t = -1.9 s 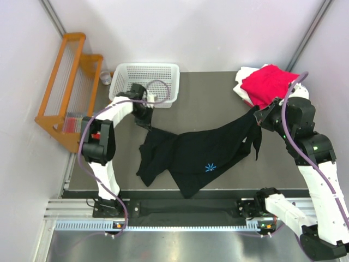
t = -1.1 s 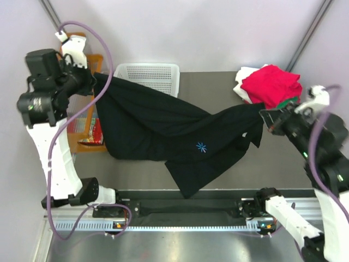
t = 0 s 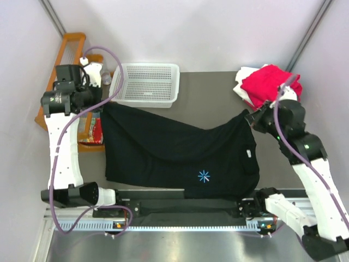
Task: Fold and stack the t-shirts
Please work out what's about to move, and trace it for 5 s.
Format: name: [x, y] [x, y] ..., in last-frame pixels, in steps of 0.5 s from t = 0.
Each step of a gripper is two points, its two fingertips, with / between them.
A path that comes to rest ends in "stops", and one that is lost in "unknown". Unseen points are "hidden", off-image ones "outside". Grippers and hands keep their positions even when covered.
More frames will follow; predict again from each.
black t-shirt with blue star print: [179, 156] [172, 157] [171, 158] [171, 158] [171, 159] [171, 159] [171, 159] [174, 156] [177, 151] [180, 147] [183, 142]
robot's left gripper: [101, 106]/[101, 106] [106, 106]/[106, 106] [108, 103]/[108, 103] [109, 110]/[109, 110] [110, 112]/[110, 112] [110, 112]/[110, 112] [109, 113]/[109, 113] [107, 114]/[107, 114] [107, 116]/[107, 116] [110, 112]/[110, 112] [113, 107]/[113, 107]
robot's right gripper: [248, 116]/[249, 116] [234, 146]/[241, 148] [226, 124]/[243, 129] [211, 137]/[224, 140] [207, 130]/[218, 132] [205, 132]/[212, 133] [209, 136]/[211, 136] [211, 136]/[211, 136] [220, 95]/[221, 95] [228, 87]/[228, 87] [223, 76]/[224, 76]

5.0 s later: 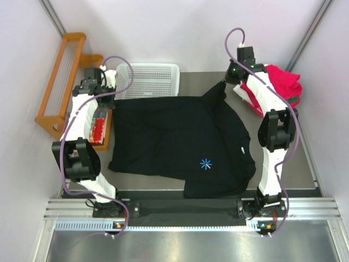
black t-shirt with blue star print: [183, 141] [180, 138] [177, 122] [179, 143] [180, 160] [180, 155] [177, 153] [174, 156] [174, 161] [176, 167] [177, 168]
robot's left gripper: [113, 107]/[113, 107] [112, 102]/[112, 102] [68, 97]/[68, 97] [66, 131]/[66, 131] [103, 103]/[103, 103] [115, 108]/[115, 108] [113, 100]/[113, 100] [112, 108]/[112, 108] [112, 113]/[112, 113] [116, 129]/[116, 129] [119, 156]/[119, 156]
robot's right gripper: [223, 81]/[224, 81] [229, 82]/[229, 82] [293, 77]/[293, 77] [332, 102]/[332, 102] [252, 84]/[252, 84] [242, 83]/[242, 83] [237, 84]/[237, 85] [238, 95]/[238, 96] [242, 115]/[242, 115] [234, 147]/[234, 147] [233, 153]/[234, 153]

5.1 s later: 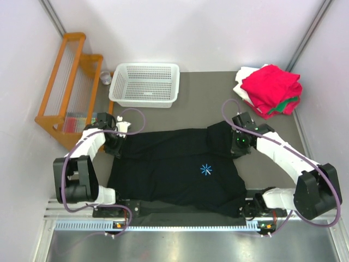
black t-shirt with blue star print: [177, 168] [177, 168] [178, 168] [178, 168] [180, 167] [189, 166] [193, 165] stops
robot's left gripper: [119, 157]/[119, 157] [114, 141]/[114, 142] [104, 118]/[122, 123] [118, 134]/[133, 138] [119, 133]/[133, 137] [118, 131]/[132, 135] [120, 126]/[135, 131] [112, 125]/[129, 128] [130, 127]/[145, 134] [137, 126]/[152, 134] [139, 142]/[151, 150]
robot's right gripper: [233, 154]/[234, 154] [226, 150]/[241, 152] [220, 132]/[237, 134] [218, 126]/[232, 128] [221, 131]/[233, 134] [246, 129]/[256, 135] [235, 120]/[249, 125] [191, 123]/[206, 120] [207, 133]/[223, 133] [211, 131]/[226, 133] [214, 131]/[228, 134]

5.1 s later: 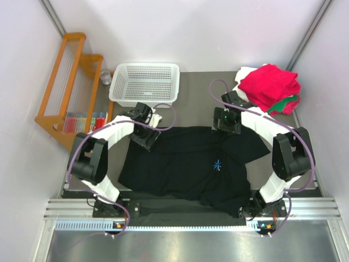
black t-shirt with blue star print: [193, 164] [193, 164] [193, 164] [193, 164] [193, 164] [193, 164] [193, 164] [193, 164] [193, 164] [187, 163] [176, 161]
robot's left gripper: [139, 142]/[150, 150] [134, 141]/[146, 150] [144, 137]/[153, 143] [140, 147]/[150, 153] [135, 152]/[144, 155] [135, 124]/[144, 125] [129, 132]/[137, 133] [132, 133]/[138, 134] [135, 131]/[135, 131] [122, 130]/[122, 130] [109, 124]/[125, 124]
robot's right gripper: [214, 131]/[229, 134] [216, 131]/[230, 134] [216, 131]/[231, 135] [219, 130]/[233, 134] [221, 130]/[235, 134] [221, 130]/[235, 134] [221, 130]/[235, 134] [220, 130]/[234, 134] [220, 130]/[234, 134] [220, 130]/[234, 133] [223, 129]/[237, 133]

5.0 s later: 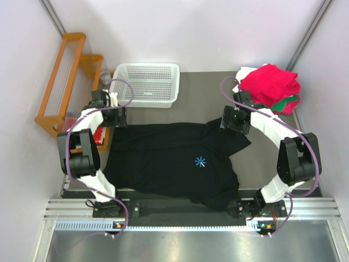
robot's left gripper: [110, 126]/[126, 126] [132, 112]/[148, 117] [140, 123]/[155, 128] [141, 124]/[156, 130] [140, 127]/[154, 133] [136, 129]/[151, 136] [133, 131]/[148, 138] [131, 134]/[146, 141] stops
robot's right gripper: [222, 129]/[237, 133] [229, 129]/[244, 133] [228, 147]/[243, 152] [225, 155]/[240, 159] [236, 138]/[250, 144] [242, 138]/[255, 144] [243, 138]/[251, 142] [246, 139]/[246, 139] [232, 128]/[232, 128] [199, 140]/[200, 140] [188, 138]/[204, 135]

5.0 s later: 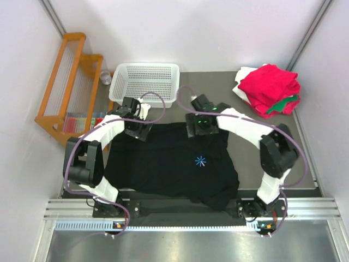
robot's right gripper: [191, 136]/[207, 134] [221, 142]/[234, 143] [226, 143]/[237, 145] [223, 139]/[232, 141] [223, 136]/[225, 136] [228, 135]/[229, 135] [242, 135]/[243, 135] [239, 115]/[239, 115] [236, 120]/[251, 123] [231, 151]/[247, 154] [231, 160]/[234, 161]

